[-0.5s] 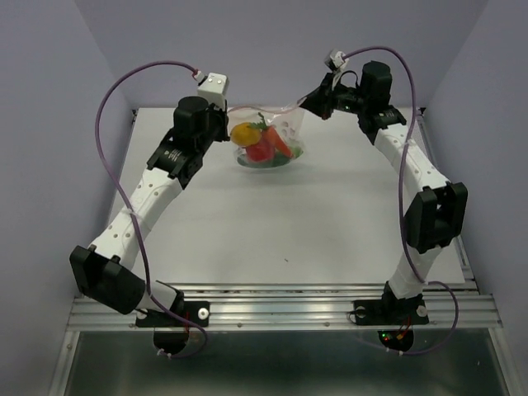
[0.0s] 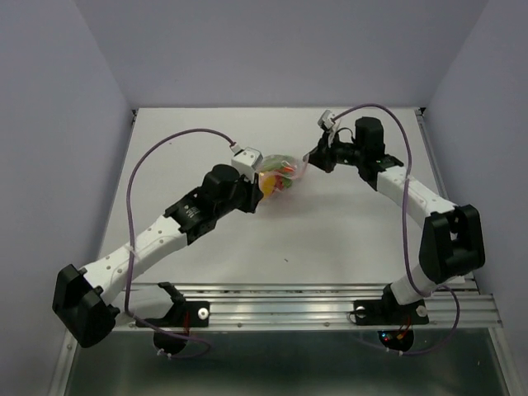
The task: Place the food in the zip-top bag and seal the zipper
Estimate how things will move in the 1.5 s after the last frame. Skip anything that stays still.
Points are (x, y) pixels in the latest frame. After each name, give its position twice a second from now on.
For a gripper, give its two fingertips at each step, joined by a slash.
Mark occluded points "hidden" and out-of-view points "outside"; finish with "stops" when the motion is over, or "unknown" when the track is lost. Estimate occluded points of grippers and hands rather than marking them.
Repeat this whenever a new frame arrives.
clear zip-top bag with toy food: (280, 176) (288, 193) (299, 208) (300, 214)
robot's left gripper: (258, 192)/(261, 193) (280, 235)/(282, 236) (287, 251)/(305, 270) (250, 191)/(278, 192)
robot's right gripper: (301, 160)/(302, 159) (321, 177)/(337, 173) (359, 171)/(386, 182) (378, 170)/(406, 185)

